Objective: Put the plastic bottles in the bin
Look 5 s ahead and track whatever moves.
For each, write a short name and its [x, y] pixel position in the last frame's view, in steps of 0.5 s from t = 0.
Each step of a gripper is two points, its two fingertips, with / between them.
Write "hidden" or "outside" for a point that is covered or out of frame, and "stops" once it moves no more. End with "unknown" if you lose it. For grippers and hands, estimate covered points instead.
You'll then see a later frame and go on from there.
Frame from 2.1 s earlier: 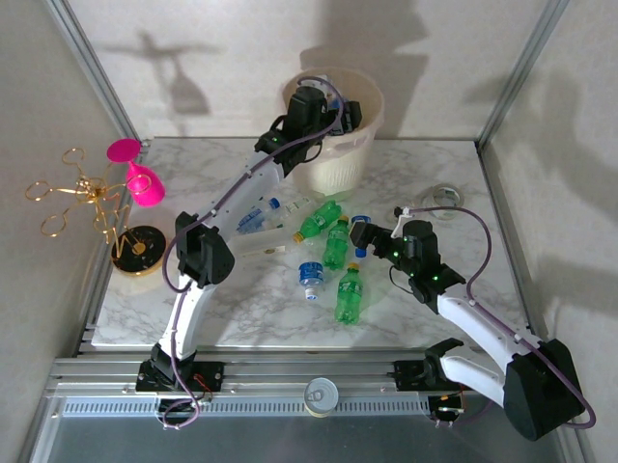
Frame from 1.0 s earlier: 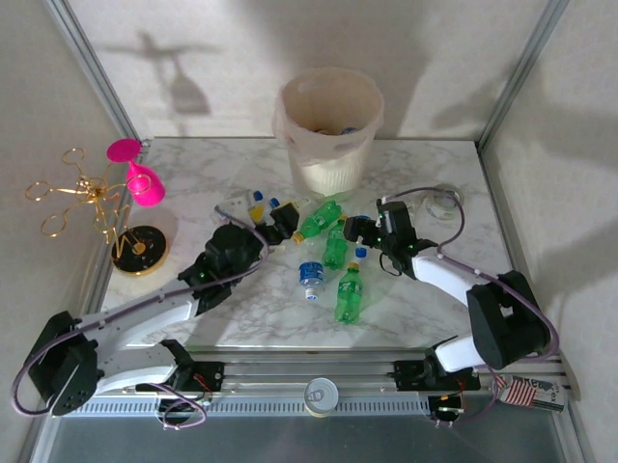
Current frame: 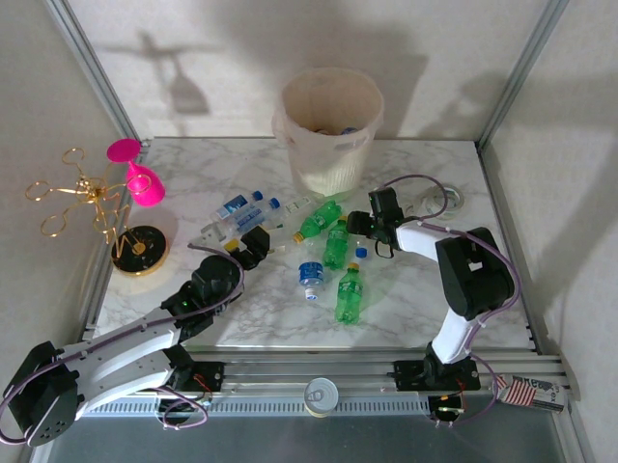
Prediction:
clear bottle with dark blue label and blue cap: [361, 228] [368, 223] [378, 206] [372, 164] [357, 105] hidden hidden hidden hidden hidden hidden
robot's left gripper: [236, 239]/[260, 226] [237, 239]/[259, 225] [238, 239]/[261, 226] [229, 244]/[252, 230] [223, 247]/[244, 233] [217, 248]/[238, 234] [216, 250]/[237, 235] [206, 239]/[232, 223] [222, 225]/[251, 214] [237, 225]/[267, 217] [239, 230]/[270, 225]
robot's right gripper: [353, 223]/[375, 228] [357, 228]/[376, 232] [364, 211]/[380, 214] [367, 165]/[384, 167] [345, 97]/[360, 99] [326, 89]/[343, 91] [318, 78]/[348, 78] [331, 107]/[365, 103] [347, 192]/[377, 192] [349, 204]/[379, 206] [350, 204]/[379, 207]

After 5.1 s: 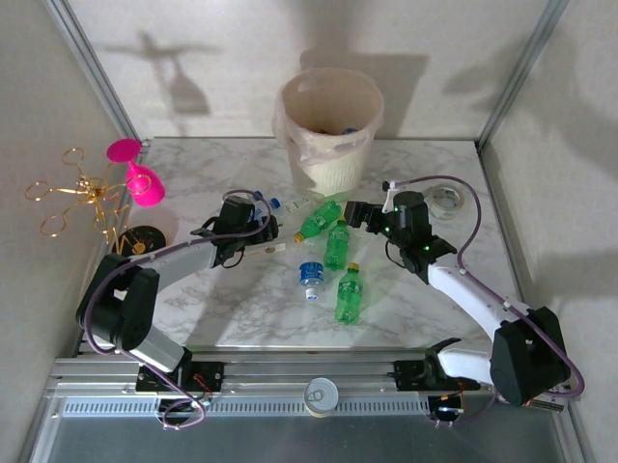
frosted square bottle: [259, 244] [259, 244] [260, 241] [263, 247] [267, 253] [267, 254] [274, 210] [281, 162] [304, 128] [327, 94] hidden
green bottle with yellow cap: [349, 295] [349, 295] [349, 295] [351, 296] [353, 296] [361, 297] [364, 298] stops
bluish water bottle with blue cap: [253, 217] [253, 217] [253, 216] [253, 216] [252, 215] [243, 210] hidden hidden hidden [243, 210] [243, 210]
clear bottle with white and green label: [297, 207] [297, 207] [297, 206] [296, 206] [295, 205] [284, 203] stops
robot's left gripper: [239, 231]/[270, 225] [241, 244]/[273, 239] [239, 236]/[271, 235] [255, 246]/[288, 250] [251, 260]/[282, 264] [259, 256]/[277, 259] [260, 234]/[278, 232] [282, 174]/[299, 172] [322, 103]/[341, 102] [324, 101]/[344, 100] [314, 103]/[349, 101]
robot's right gripper: [350, 205]/[380, 207] [348, 205]/[378, 207] [347, 208]/[376, 210] [348, 207]/[377, 209] [348, 207]/[378, 210] [350, 206]/[380, 207] [352, 211]/[381, 214] [353, 231]/[381, 235] [356, 234]/[384, 238] [359, 233]/[387, 237] [362, 233]/[390, 237]

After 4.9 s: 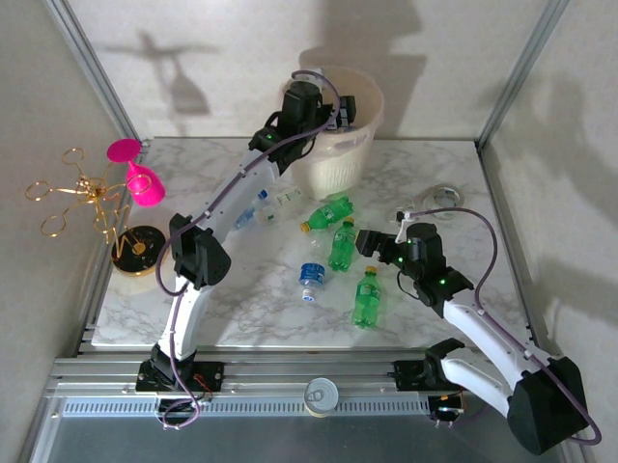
green bottle with yellow cap: [367, 299] [367, 299] [367, 299] [367, 301] [368, 302] [369, 283] [358, 197] [344, 112] [324, 95] [317, 104] [313, 115]
robot's left gripper: [315, 103]/[349, 101] [317, 93]/[355, 94] [288, 170]/[323, 175] [254, 231]/[284, 224] [263, 226]/[293, 219] [259, 227]/[288, 219] [256, 231]/[285, 222] [243, 237]/[271, 228] [229, 244]/[255, 233] [221, 249]/[245, 237] [216, 249]/[241, 235]
robot's right gripper: [361, 234]/[390, 237] [362, 234]/[391, 238] [364, 245]/[394, 252] [367, 277]/[394, 287] [353, 298]/[379, 304] [356, 292]/[374, 296] [347, 204]/[366, 205] [334, 107]/[355, 106] [312, 90]/[332, 89] [300, 96]/[332, 94] [307, 93]/[343, 90]

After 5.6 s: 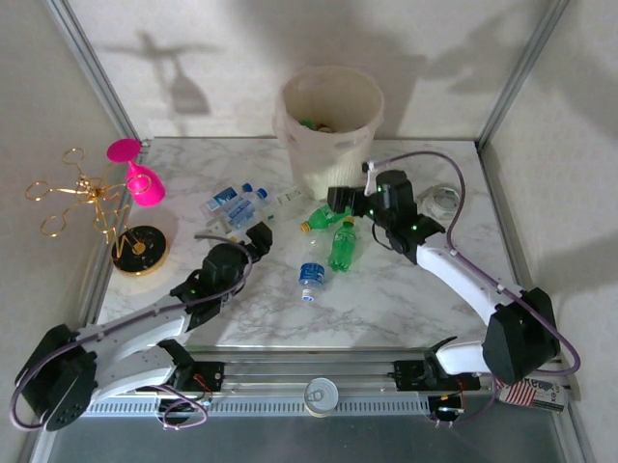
green bottle with yellow cap: [343, 245] [343, 245] [345, 245] [347, 241] [349, 233] [353, 213] [356, 137] [337, 90] [316, 101] [313, 122] [313, 123]
robot's left gripper: [234, 237]/[261, 223] [272, 228]/[298, 218] [277, 229]/[302, 220] [267, 231]/[293, 221] [265, 231]/[291, 221] [254, 234]/[280, 223] [230, 241]/[254, 228] [216, 247]/[239, 233] [205, 253]/[226, 237] [206, 253]/[230, 238] [206, 231]/[233, 215]
robot's right gripper: [332, 190]/[364, 188] [340, 241]/[370, 245] [332, 248]/[361, 254] [335, 247]/[358, 253] [335, 246]/[352, 251] [340, 220]/[357, 224] [347, 142]/[366, 144] [321, 86]/[341, 85] [307, 104]/[329, 103] [305, 98]/[338, 95] [334, 125]/[370, 120]

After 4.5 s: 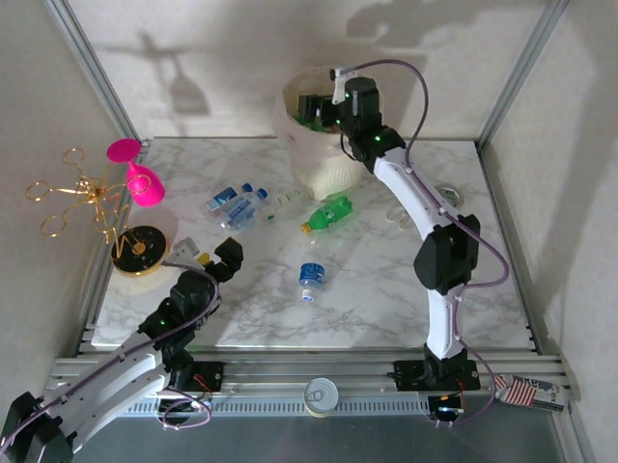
small water bottle with blue and white label: [225, 199] [225, 199] [225, 199] [222, 202] [219, 205] [215, 210] [214, 210] [214, 211] [214, 212] [214, 214] [240, 176]
robot's left gripper: [206, 253]/[230, 237] [207, 230]/[234, 214] [211, 200]/[241, 188] [213, 195]/[241, 184] [216, 202]/[244, 192] [217, 223]/[245, 210] [200, 223]/[229, 209] [207, 224]/[230, 213] [210, 229]/[226, 221] [211, 227]/[224, 221] [225, 191]/[239, 185]
robot's right gripper: [305, 98]/[339, 95] [334, 126]/[370, 121] [341, 193]/[372, 191] [347, 201]/[378, 200] [349, 201]/[381, 201] [347, 204]/[378, 204] stops

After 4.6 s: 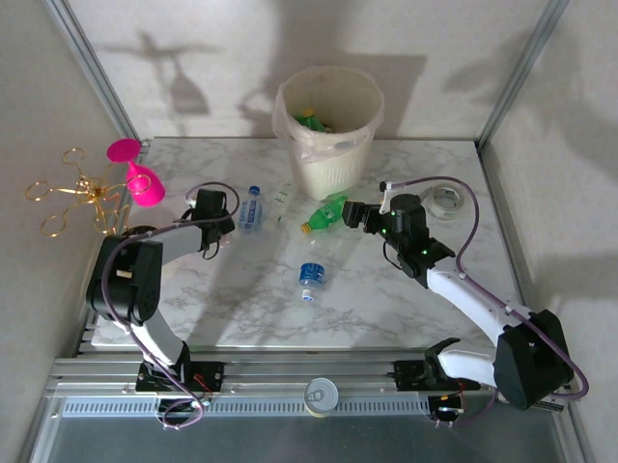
green bottle with yellow cap: [328, 214] [328, 214] [328, 214] [328, 214] [328, 214] [328, 214] [328, 214] [328, 214] [331, 215] [341, 216] [362, 208]
small water bottle with blue and white label: [214, 214] [246, 166] [286, 126] [331, 92] [334, 105] hidden [322, 124] stops
robot's left gripper: [210, 226]/[224, 220] [235, 179]/[248, 174] [286, 110]/[301, 108] [330, 96]/[344, 95] [321, 103]/[355, 101] [311, 102]/[350, 106] [278, 177]/[312, 179] [246, 241]/[275, 234] [236, 241]/[262, 230] [233, 242]/[257, 229] [226, 246]/[249, 231]
robot's right gripper: [349, 203]/[380, 203] [349, 204]/[380, 206] [351, 203]/[381, 206] [354, 211]/[385, 212] [356, 213]/[386, 214] [353, 218]/[381, 223] [335, 222]/[361, 230] [321, 206]/[347, 218] [323, 207]/[346, 221] [329, 210]/[345, 221] [352, 207]/[366, 217]

